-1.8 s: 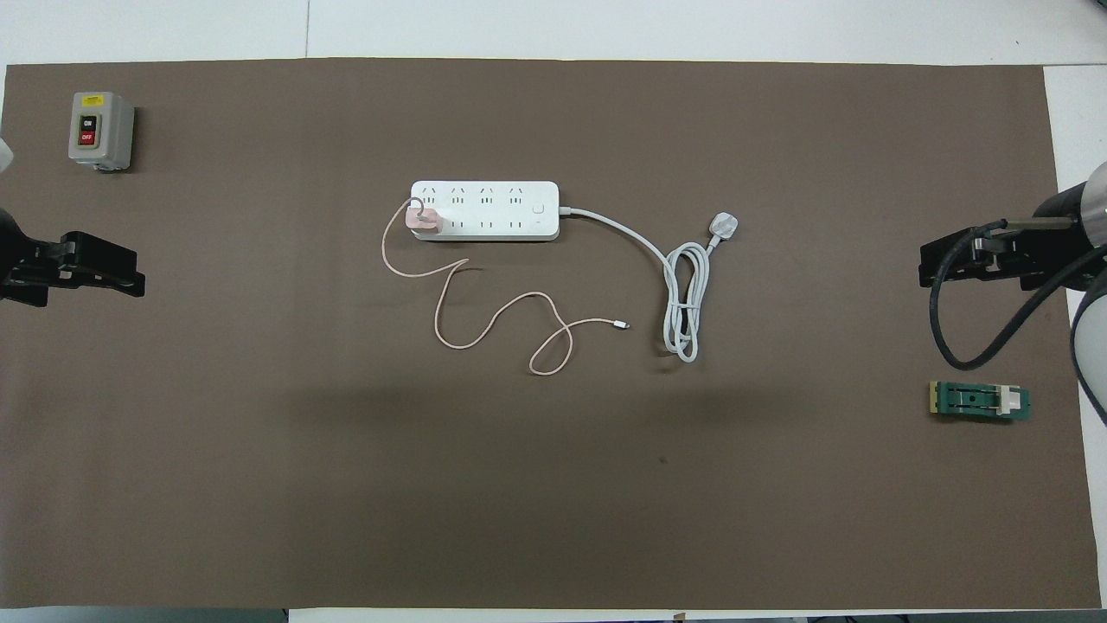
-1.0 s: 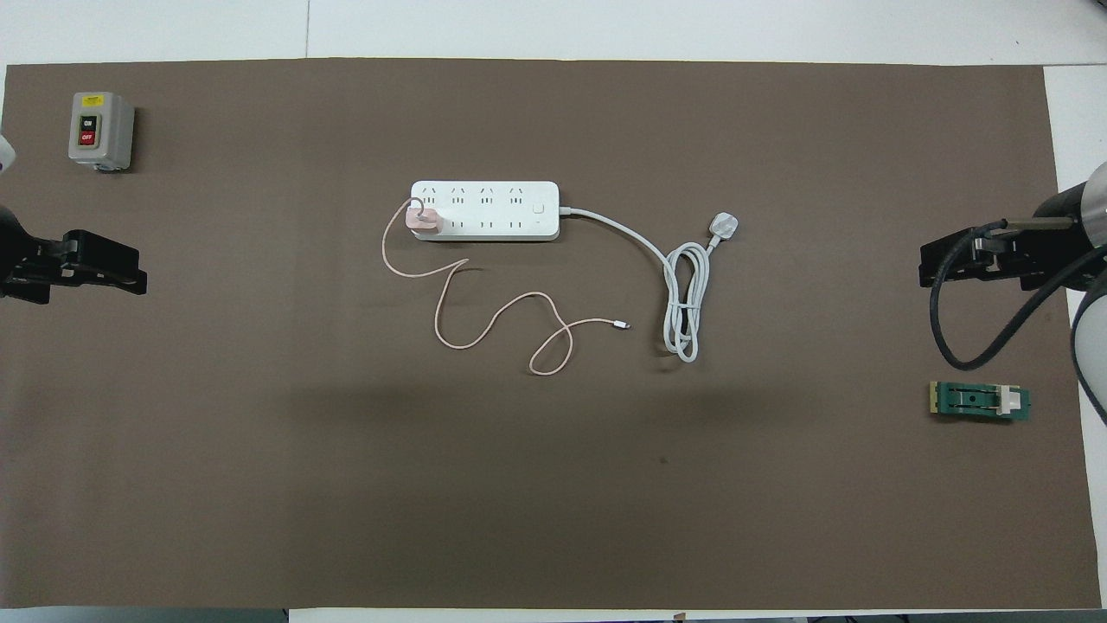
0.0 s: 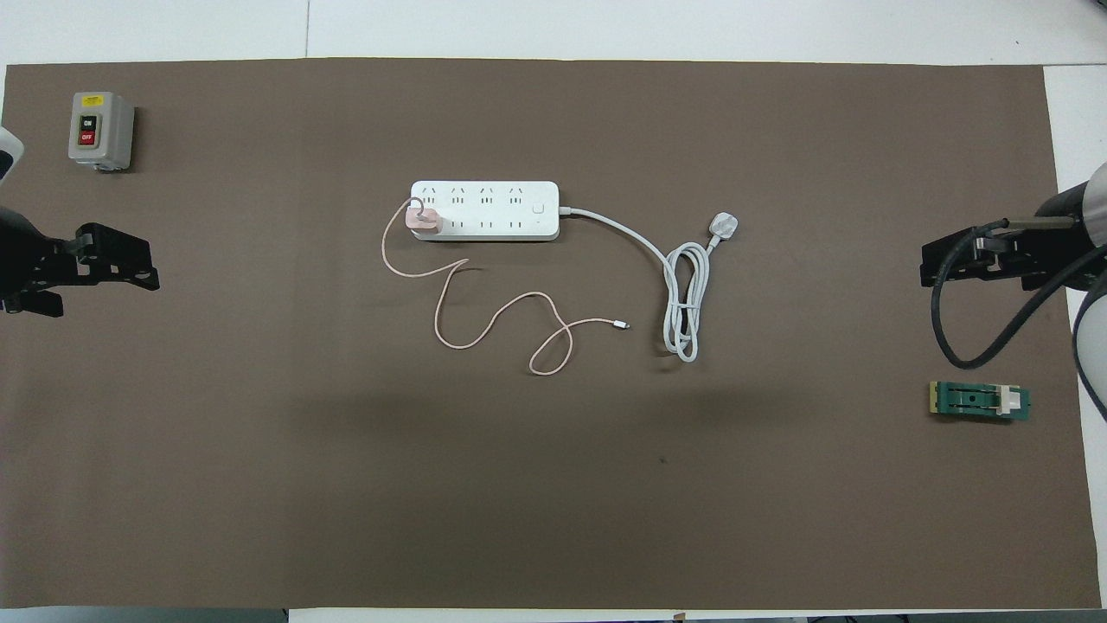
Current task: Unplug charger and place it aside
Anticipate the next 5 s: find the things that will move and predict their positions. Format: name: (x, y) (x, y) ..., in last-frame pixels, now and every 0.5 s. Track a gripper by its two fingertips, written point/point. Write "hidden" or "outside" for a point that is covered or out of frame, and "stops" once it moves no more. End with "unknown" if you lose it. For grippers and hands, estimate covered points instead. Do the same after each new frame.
robot's left gripper: (149, 280)/(59, 305) (160, 245)/(90, 306) (231, 204)/(217, 279) (282, 162)/(283, 231) (352, 164)/(357, 227) (391, 180)/(392, 241) (407, 186)/(409, 246) (418, 185)/(419, 246) stops
robot's right gripper: (1022, 279)/(928, 276) (1026, 280)/(932, 265) (1013, 296)/(928, 248) (1006, 306)/(932, 242) (930, 296)/(879, 220) (822, 305)/(796, 222) (693, 249)/(693, 172) (619, 248)/(620, 181) (556, 225)/(553, 160) (543, 219)/(539, 157) (522, 231)/(517, 171)

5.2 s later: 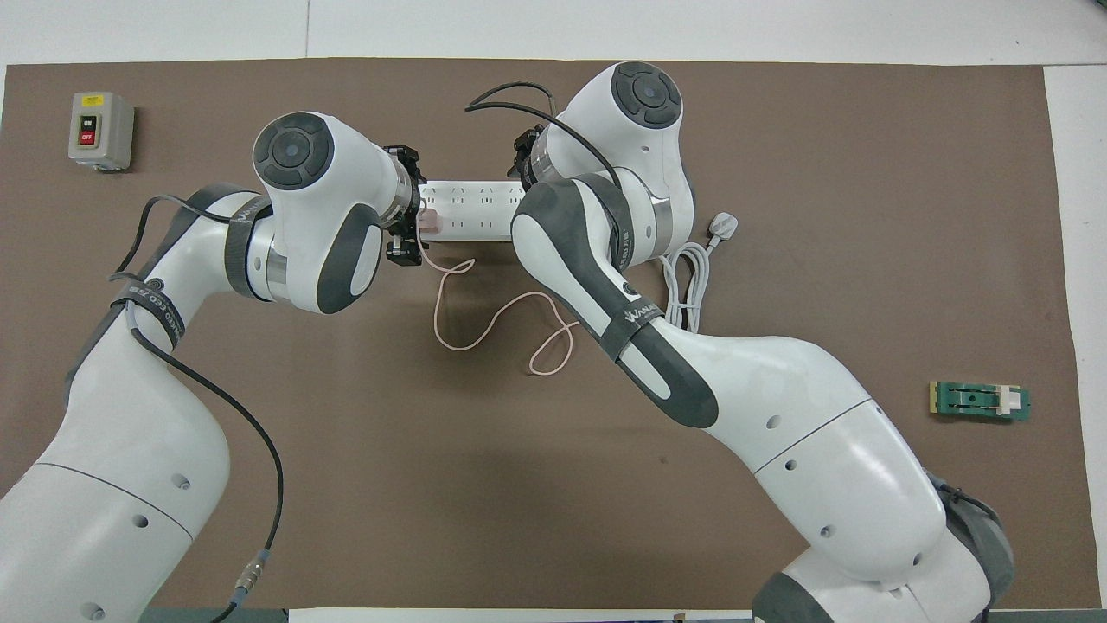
pink charger with cable: (424, 220) (424, 220) (424, 220) (424, 220) (424, 220) (424, 220) (424, 220) (424, 220) (424, 217) (335, 199) (158, 219)
robot's left gripper: (419, 183)/(421, 242) (419, 181)/(421, 241) (419, 180)/(422, 240) (418, 179)/(421, 238) (419, 180)/(422, 237) (422, 193)/(424, 231) (424, 210)/(425, 231) (424, 210)/(424, 231) (423, 210)/(423, 231) (332, 189)/(332, 213) (165, 210)/(157, 233)

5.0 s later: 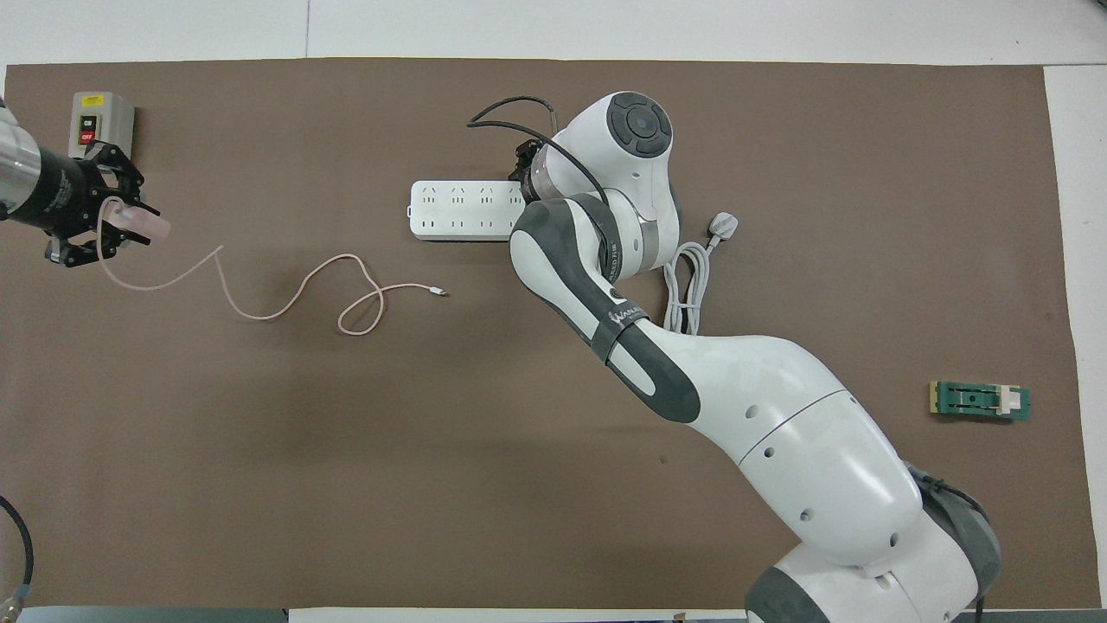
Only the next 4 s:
pink charger with cable: (140, 222) (153, 268) (222, 295) (249, 305) (249, 305) (249, 305) (249, 305) (248, 305) (241, 308)
robot's left gripper: (151, 213)/(142, 237) (166, 257)/(152, 281) (191, 229)/(148, 286) (170, 230)/(112, 281) (162, 280)/(82, 319) (154, 295)/(70, 316) (168, 301)/(84, 312) (176, 297)/(90, 306) (167, 294)/(79, 301)
robot's right gripper: (517, 237)/(514, 181) (534, 230)/(528, 169) (636, 219)/(610, 153) (823, 238)/(754, 189) (1019, 256)/(925, 237) (1038, 288)/(940, 277) (1042, 302)/(945, 294) (1047, 300)/(950, 298) (1037, 305)/(942, 304)

